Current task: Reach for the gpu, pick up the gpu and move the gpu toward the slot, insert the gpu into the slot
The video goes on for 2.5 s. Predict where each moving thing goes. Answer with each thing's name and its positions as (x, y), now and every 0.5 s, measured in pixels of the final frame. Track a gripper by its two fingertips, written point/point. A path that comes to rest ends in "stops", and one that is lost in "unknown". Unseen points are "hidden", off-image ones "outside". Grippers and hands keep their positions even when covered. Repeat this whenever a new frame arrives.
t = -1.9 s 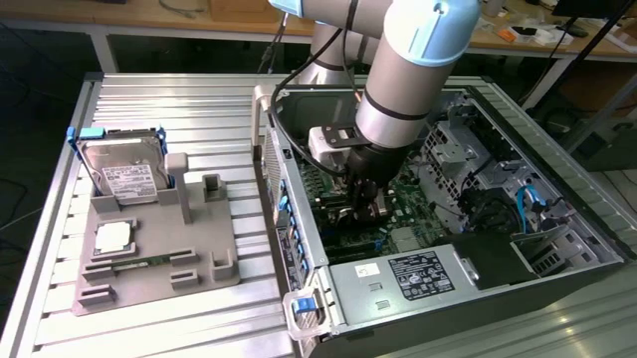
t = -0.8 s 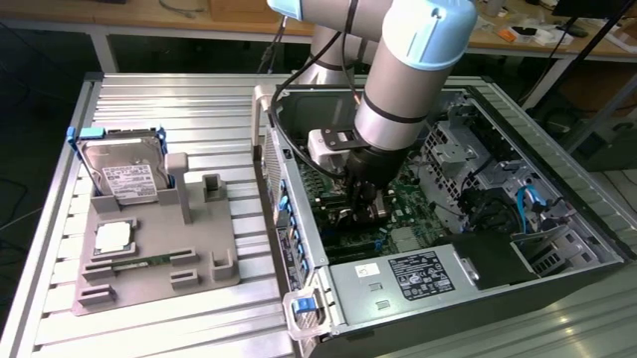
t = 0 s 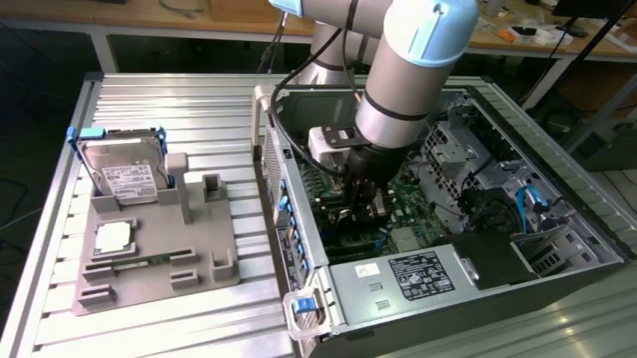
black robot gripper: (355, 221)/(352, 206) (356, 218)/(353, 201) (357, 215)/(353, 197) (358, 210)/(354, 193) (358, 206)/(354, 188) (358, 202)/(354, 185)

